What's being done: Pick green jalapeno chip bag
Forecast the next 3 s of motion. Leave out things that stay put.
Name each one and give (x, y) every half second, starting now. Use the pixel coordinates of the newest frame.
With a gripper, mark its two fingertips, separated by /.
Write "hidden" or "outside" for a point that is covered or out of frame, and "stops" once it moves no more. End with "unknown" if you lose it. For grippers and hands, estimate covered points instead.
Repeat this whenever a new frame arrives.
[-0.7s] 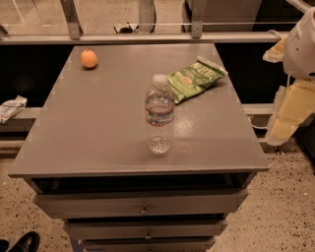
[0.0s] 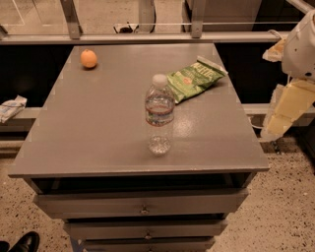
robot gripper: (268, 139)/(263, 134) (238, 120)/(234, 117) (213, 98)/(210, 95) (202, 91)/(199, 87) (199, 84)/(197, 81) (202, 78)/(200, 75) (209, 69)/(207, 66)

